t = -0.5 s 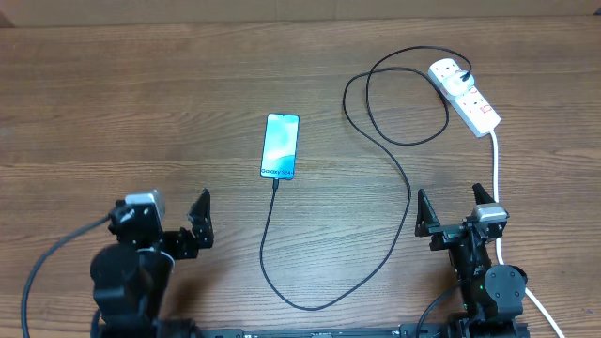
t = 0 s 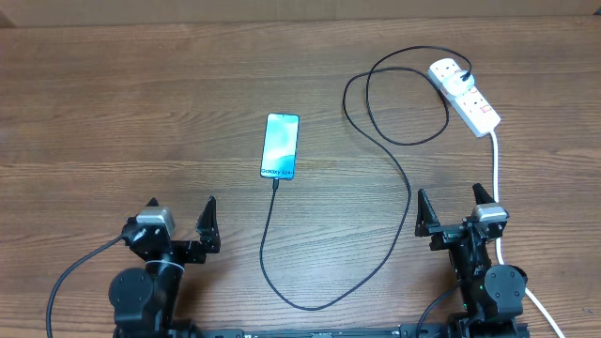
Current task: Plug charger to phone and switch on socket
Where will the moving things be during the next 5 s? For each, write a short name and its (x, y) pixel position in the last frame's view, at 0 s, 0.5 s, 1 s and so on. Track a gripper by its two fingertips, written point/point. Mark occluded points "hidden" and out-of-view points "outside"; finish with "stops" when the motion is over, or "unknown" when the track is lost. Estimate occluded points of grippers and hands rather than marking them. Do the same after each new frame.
robot's left gripper: (159, 201)/(209, 201) (156, 195)/(206, 193) (147, 203)/(197, 196) stops

